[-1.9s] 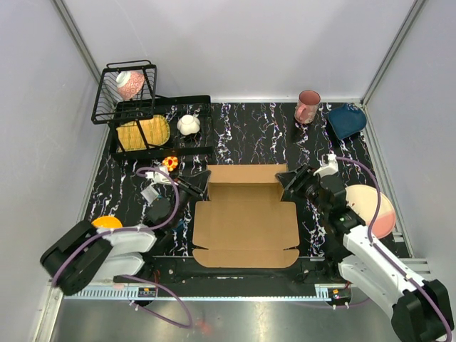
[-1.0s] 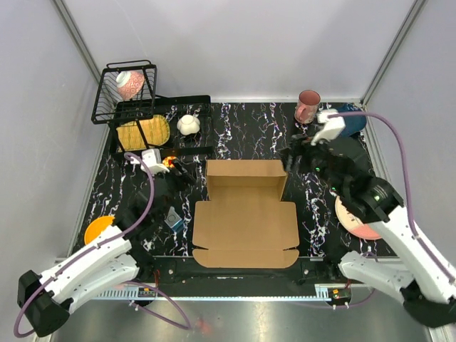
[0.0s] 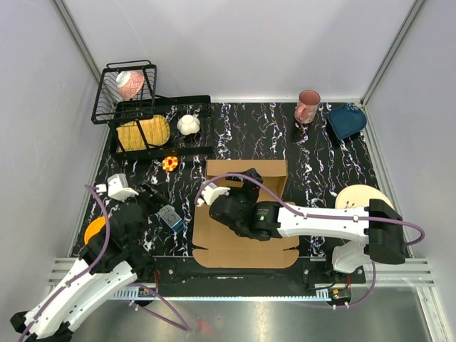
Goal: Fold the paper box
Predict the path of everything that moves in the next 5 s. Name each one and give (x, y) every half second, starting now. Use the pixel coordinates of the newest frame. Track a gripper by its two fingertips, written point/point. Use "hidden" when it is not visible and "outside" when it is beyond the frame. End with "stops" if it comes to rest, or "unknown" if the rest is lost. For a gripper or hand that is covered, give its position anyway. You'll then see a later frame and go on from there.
brown cardboard box: (246, 215) (246, 215) (238, 212) (237, 174) (256, 142) (249, 145) (247, 156) stops
blue and silver packet: (163, 209) (163, 209) (163, 209) (163, 209) (163, 209) (163, 209) (163, 209) (163, 209) (163, 209) (164, 209) (171, 194)
robot's left gripper: (150, 190)/(165, 182) (151, 191)/(167, 183) (150, 191)/(167, 183) (129, 168)/(145, 159) (125, 169)/(137, 161) (163, 183)/(175, 178) (160, 185)/(173, 179) (146, 189)/(166, 179) (153, 209)/(170, 191) (157, 224)/(171, 207) (168, 201)/(168, 200)
robot's right gripper: (246, 187)/(253, 168) (253, 172)/(256, 165) (257, 162)/(257, 162) (306, 143)/(306, 143) (299, 189)/(299, 189) (271, 199)/(271, 199) (271, 190)/(280, 203) (283, 186)/(294, 191) (276, 184)/(289, 185) (277, 184)/(290, 185) (280, 181)/(293, 181)

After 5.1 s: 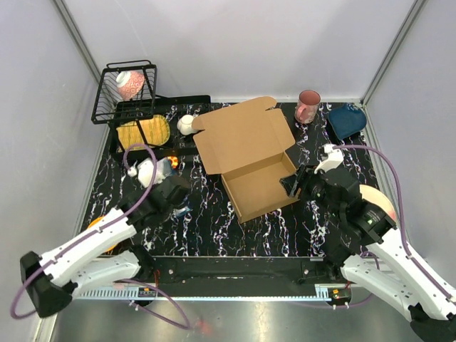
blue and silver packet: (174, 188) (214, 184) (249, 189) (263, 190) (259, 188) (258, 188) (255, 188) stops
robot's left gripper: (175, 192)/(176, 192) (256, 187)/(258, 188) (263, 173)/(266, 175) (247, 169)/(267, 182) (203, 194)/(226, 190) (201, 187)/(220, 179) (202, 189)/(219, 180) (184, 170)/(202, 160) (200, 120)/(218, 115) (204, 123)/(220, 121) (211, 124)/(221, 123)
robot's right gripper: (282, 179)/(295, 179) (294, 177)/(308, 177) (297, 178)/(312, 178) (297, 178)/(313, 177) (300, 165)/(316, 170) (290, 166)/(307, 170) (285, 180)/(300, 185) (284, 184)/(300, 190) (291, 168)/(310, 173) (287, 172)/(305, 176) (288, 172)/(306, 176)

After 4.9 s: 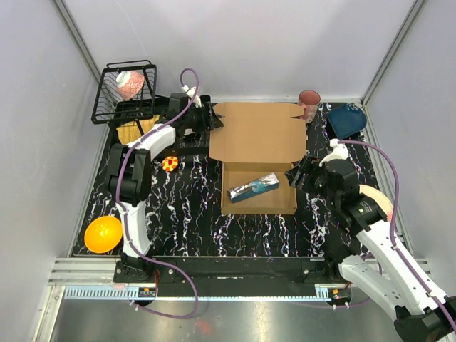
brown cardboard box: (258, 156) (259, 155) (259, 157) (258, 154) (257, 154) (258, 154) (258, 154) (257, 154) (247, 158) (246, 165) (245, 173)
blue and silver packet: (253, 187) (253, 187) (254, 188) (254, 189) (254, 190) (254, 190) (254, 190) (252, 190) (240, 191) (238, 198) (239, 204)
robot's left gripper: (210, 125)/(221, 124) (214, 123)/(218, 122) (217, 124)/(217, 124) (211, 128)/(211, 128) (211, 129)/(211, 129) (212, 129)/(212, 129) (212, 128)/(212, 128) (212, 128)/(212, 128) (204, 129)/(204, 129) (206, 140)/(206, 140) (203, 150)/(203, 150)
robot's right gripper: (288, 172)/(305, 176) (288, 172)/(306, 175) (290, 171)/(308, 175) (302, 145)/(324, 150) (296, 131)/(313, 133) (300, 123)/(314, 125) (297, 117)/(306, 119) (294, 120)/(297, 120) (290, 130)/(290, 130) (288, 139)/(288, 139) (285, 144)/(285, 144)

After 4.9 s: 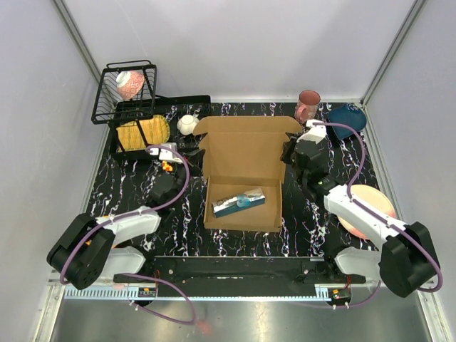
brown cardboard box: (245, 172) (244, 180) (251, 187) (251, 194) (253, 199) (254, 206) (254, 209) (254, 211) (254, 212) (255, 213) (257, 215)
blue and silver packet: (239, 203) (238, 209) (244, 214) (244, 210) (246, 197) (249, 198) (251, 199) hidden hidden hidden hidden
robot's left gripper: (204, 149)/(204, 149) (203, 159)/(203, 159) (210, 169)/(210, 169) (217, 183)/(217, 183) (212, 192)/(212, 192) (212, 196)/(212, 196) (214, 201)/(214, 201) (208, 214)/(215, 215) (215, 234)/(221, 238) (194, 212)/(205, 217) (192, 205)/(213, 208)
robot's right gripper: (286, 143)/(286, 143) (287, 152)/(287, 152) (291, 158)/(291, 158) (293, 169)/(293, 169) (287, 184)/(290, 186) (290, 197)/(301, 200) (308, 184)/(315, 183) (255, 192)/(265, 190) (255, 202)/(265, 200) (256, 205)/(265, 204) (260, 208)/(270, 207)

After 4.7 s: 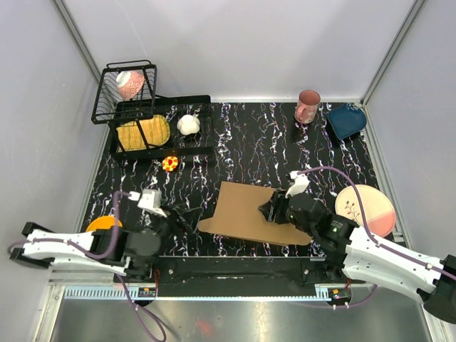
brown cardboard box: (256, 214) (258, 216) (259, 217) (256, 220) (254, 221) (254, 221) (254, 222) (254, 222) (254, 222) (254, 227) (254, 228)
robot's left gripper: (186, 205)/(201, 207) (195, 206)/(216, 208) (200, 209)/(219, 210) (201, 211)/(219, 211) (201, 214)/(218, 215) (208, 218)/(222, 219) (214, 223)/(223, 222) (207, 224)/(220, 224) (182, 203)/(200, 203) (216, 219)/(228, 222) (200, 215)/(216, 214)
robot's right gripper: (260, 207)/(270, 206) (271, 207)/(284, 209) (283, 215)/(304, 222) (274, 225)/(292, 232) (273, 226)/(289, 234) (272, 224)/(290, 231) (273, 226)/(290, 232) (273, 225)/(291, 231) (286, 208)/(295, 210) (277, 230)/(277, 230) (279, 223)/(289, 227)

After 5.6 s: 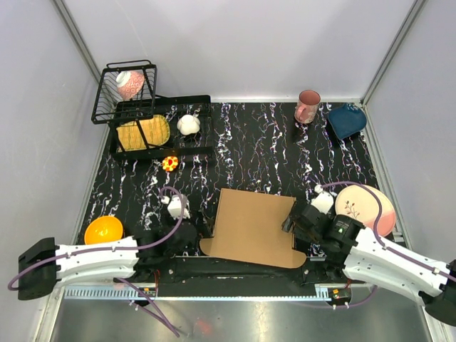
brown cardboard box: (254, 228) (251, 219) (239, 194) (239, 194) (239, 194) (239, 194) (239, 194) (239, 194) (240, 194) (241, 194) (244, 193)
robot's left gripper: (192, 222)/(212, 220) (191, 216)/(209, 213) (181, 198)/(200, 191) (198, 182)/(213, 176) (208, 189)/(219, 186) (187, 186)/(197, 182) (193, 193)/(193, 193) (201, 191)/(201, 191) (198, 196)/(198, 196) (202, 195)/(202, 195) (203, 190)/(203, 190)
robot's right gripper: (284, 224)/(301, 231) (274, 217)/(287, 222) (261, 189)/(275, 194) (262, 194)/(276, 199) (262, 195)/(277, 199) (286, 198)/(289, 199) (285, 203)/(285, 203) (279, 201)/(279, 201) (279, 201)/(279, 201) (280, 200)/(280, 200) (285, 195)/(285, 195)

